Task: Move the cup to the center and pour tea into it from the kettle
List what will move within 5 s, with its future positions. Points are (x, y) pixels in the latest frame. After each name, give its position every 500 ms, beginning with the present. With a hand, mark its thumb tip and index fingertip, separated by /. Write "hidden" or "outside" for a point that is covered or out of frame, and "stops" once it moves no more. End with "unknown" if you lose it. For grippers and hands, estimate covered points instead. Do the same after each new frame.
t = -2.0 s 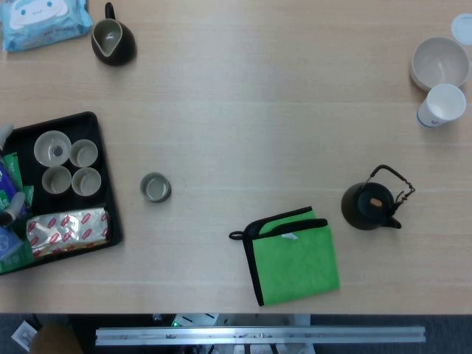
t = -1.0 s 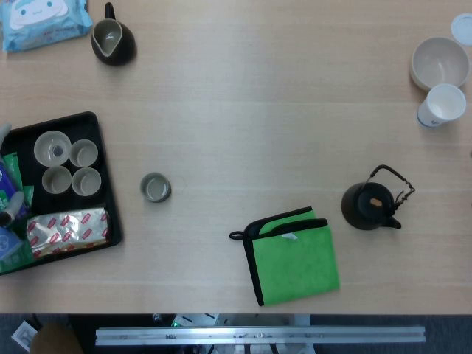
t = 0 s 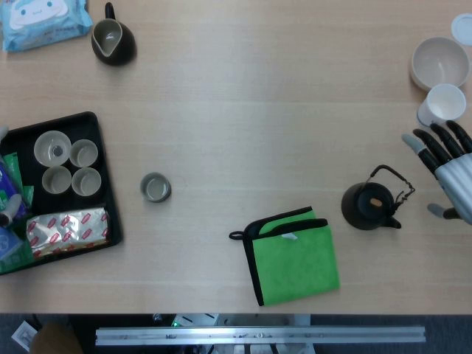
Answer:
black tea kettle: (372, 204) (372, 204) (372, 204) (367, 198) (365, 193) (365, 193) (362, 192) (351, 186) (347, 183) stops
left robot hand: (18, 197)/(5, 128) (16, 200)/(4, 131) (14, 201)/(2, 133) (9, 201)/(0, 135) (8, 201)/(0, 135) (8, 202)/(0, 136) (8, 204)/(0, 137) (1, 207)/(0, 139) (3, 208)/(0, 139) (10, 207)/(1, 139) (7, 209)/(0, 146)
right robot hand: (430, 207)/(404, 137) (420, 211)/(388, 146) (395, 215)/(361, 153) (390, 205)/(357, 140) (392, 185)/(366, 117) (404, 194)/(378, 126) (396, 179)/(370, 113) (369, 157)/(344, 90) (359, 150)/(335, 82) (356, 178)/(333, 121) (339, 188)/(312, 135)

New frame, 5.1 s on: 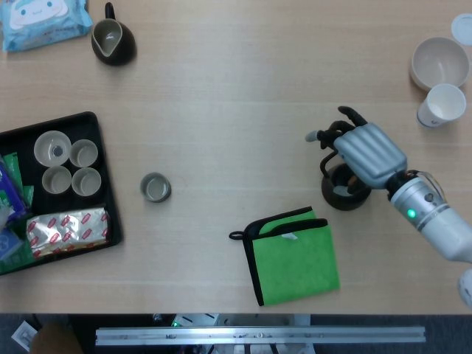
black tea kettle: (347, 183) (347, 183) (350, 188) (360, 194) (371, 197) (375, 197) (375, 197) (375, 189) (372, 170) (369, 163) (367, 164)
left robot hand: (6, 209)/(0, 148) (4, 211)/(0, 155) (5, 212)/(0, 156) (6, 212)/(0, 152) (10, 212)/(1, 146) (14, 213)/(4, 144) (15, 215)/(7, 146) stops
right robot hand: (336, 190)/(308, 138) (333, 197)/(302, 147) (338, 213)/(306, 165) (353, 230)/(317, 183) (367, 235)/(328, 187) (376, 228)/(336, 174) (382, 220)/(340, 163) (384, 211)/(344, 153) (380, 187)/(344, 125) (381, 184)/(349, 120) (381, 193)/(348, 129)

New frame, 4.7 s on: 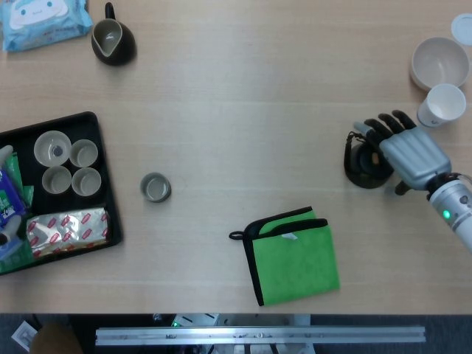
black tea kettle: (369, 163) (367, 164) (359, 169) (360, 174) (364, 176) (365, 172) (368, 167) (369, 165) (367, 162) stops
left robot hand: (18, 218)/(10, 148) (18, 218)/(10, 148) (11, 220)/(3, 151) (12, 222)/(4, 152) (13, 223)/(5, 154) (14, 225)/(7, 155) (17, 225)/(11, 156) (20, 226)/(14, 157) (14, 228)/(6, 158) (16, 229)/(8, 159) (17, 231)/(10, 161)
right robot hand: (386, 190)/(355, 125) (377, 195)/(344, 131) (363, 210)/(323, 149) (371, 221)/(327, 159) (370, 218)/(326, 157) (372, 204)/(333, 141) (387, 193)/(353, 129) (393, 195)/(358, 132) (378, 191)/(342, 126) (385, 201)/(349, 135) (388, 212)/(357, 159)

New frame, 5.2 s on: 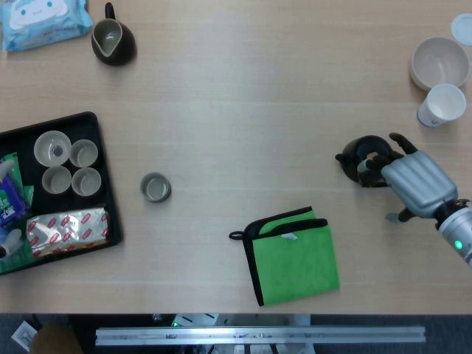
black tea kettle: (367, 161) (367, 161) (366, 163) (365, 168) (363, 174) (359, 178) (353, 176) (372, 159) (373, 158) (383, 150) (396, 141)
left robot hand: (18, 232)/(11, 162) (22, 232)/(17, 162) (21, 233)/(16, 164) (19, 234)/(13, 164) (17, 234)/(10, 164) (15, 234)/(9, 164) (18, 232)/(11, 163) (24, 231)/(19, 161) (25, 231)/(21, 161) (31, 226)/(28, 156) (53, 218)/(59, 149)
right robot hand: (388, 216)/(360, 169) (392, 222)/(364, 176) (391, 231)/(365, 182) (387, 232)/(364, 187) (375, 221)/(374, 200) (364, 209)/(377, 197) (360, 194)/(381, 181) (358, 176)/(401, 164) (366, 154)/(403, 159) (376, 144)/(411, 152) (385, 137)/(419, 146)

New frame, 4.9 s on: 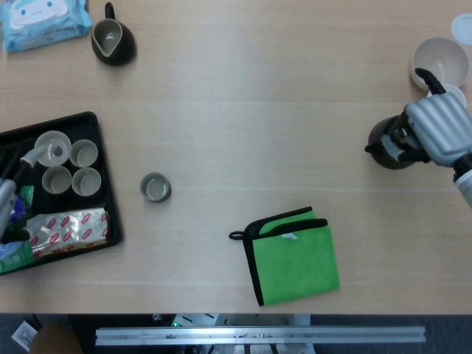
black tea kettle: (395, 142) (401, 136) (403, 135) (407, 136) (411, 136) (413, 136) (415, 136) (418, 136) (419, 137) stops
small grey teacup: (156, 187) (156, 187) (156, 187) (156, 187) (156, 187) (156, 187) (162, 185) (185, 181) (210, 176) (222, 177) (229, 178)
left robot hand: (43, 220)/(44, 148) (93, 210)/(118, 152) (131, 205)/(152, 161) (143, 206)/(161, 167) (152, 205)/(167, 169) (151, 205)/(165, 170) (158, 202)/(171, 169) (180, 198)/(193, 165) (205, 192)/(220, 159) (218, 193)/(233, 161) (222, 195)/(242, 156)
right robot hand: (383, 138)/(417, 148) (391, 131)/(426, 142) (393, 131)/(428, 142) (396, 132)/(431, 143) (400, 132)/(434, 143) (401, 133)/(435, 144) (402, 133)/(437, 144) (404, 133)/(439, 144) (406, 134)/(441, 145) stops

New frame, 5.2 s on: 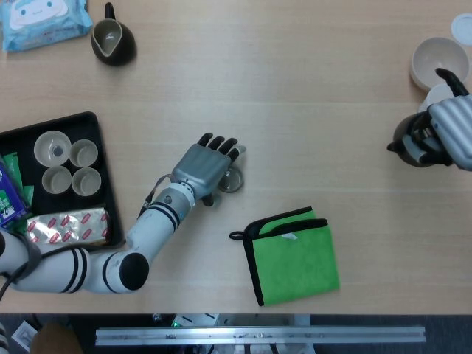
black tea kettle: (419, 139) (401, 142) (371, 147) (336, 151) (305, 152) (285, 153) (273, 149) (266, 148) (264, 147) stops
left robot hand: (219, 198)/(243, 150) (192, 170)/(212, 112) (118, 159)/(125, 110) (90, 177)/(97, 125) (84, 178)/(88, 130) (88, 187)/(94, 138) (90, 191)/(96, 140) stops
right robot hand: (406, 138)/(440, 148) (385, 145)/(419, 153) (352, 151)/(383, 159) (315, 159)/(344, 163) (282, 161)/(308, 164) (260, 164)/(284, 166) (248, 161)/(269, 164) (241, 162)/(260, 165) (239, 163)/(256, 166) stops

